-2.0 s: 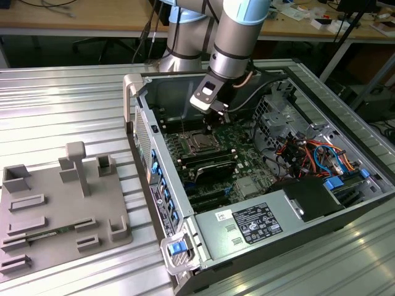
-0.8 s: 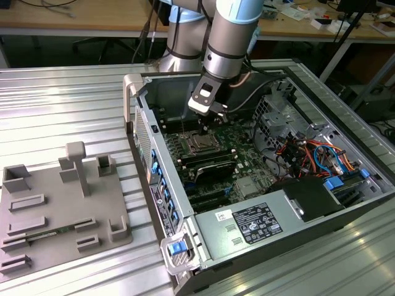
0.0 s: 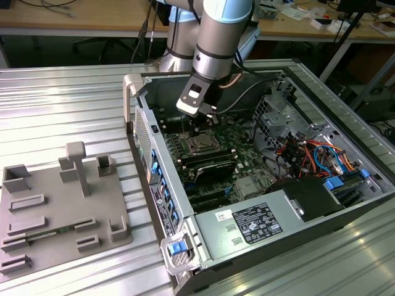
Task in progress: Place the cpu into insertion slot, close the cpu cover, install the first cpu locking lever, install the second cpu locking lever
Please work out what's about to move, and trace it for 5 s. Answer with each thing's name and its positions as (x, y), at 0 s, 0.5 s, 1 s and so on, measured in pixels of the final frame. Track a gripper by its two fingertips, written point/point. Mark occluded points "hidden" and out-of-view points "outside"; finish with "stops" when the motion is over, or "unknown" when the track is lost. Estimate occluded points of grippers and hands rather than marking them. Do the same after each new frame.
gripper: (196, 133)/(196, 132) (196, 133)/(196, 132) (197, 132)/(197, 132) (197, 131)/(197, 131) (198, 130)/(198, 130) (198, 130)/(197, 130) (195, 129)/(194, 129) (188, 130)/(188, 130) (185, 130)/(185, 130) stops

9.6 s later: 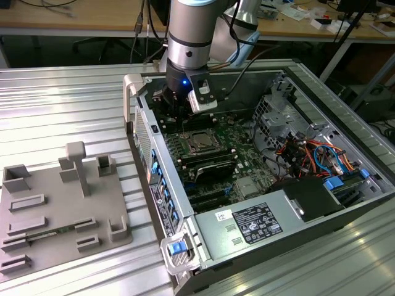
metal cpu locking lever: (183, 125) (183, 125) (183, 125) (183, 125) (183, 124) (184, 124) (186, 123) (191, 124) (195, 125) stops
gripper: (181, 127)/(180, 127) (181, 126)/(180, 126) (181, 124)/(181, 124) (181, 123)/(181, 123) (180, 118)/(179, 118) (183, 117)/(183, 117) (189, 116)/(189, 116) (196, 115)/(196, 115) (201, 115)/(200, 115) (202, 116)/(202, 116) (203, 119)/(203, 119)

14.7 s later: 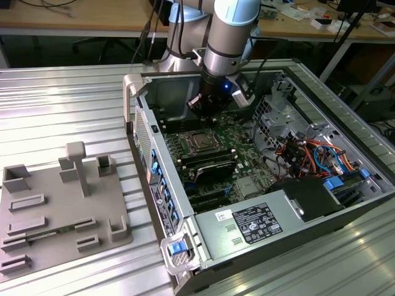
gripper: (206, 122)/(206, 122) (207, 122)/(207, 122) (207, 122)/(207, 123) (208, 123)/(207, 123) (208, 123)/(207, 123) (210, 127)/(210, 127) (213, 129)/(213, 129) (214, 127)/(214, 127) (216, 128)/(216, 128) (216, 129)/(216, 129) (218, 131)/(218, 131)

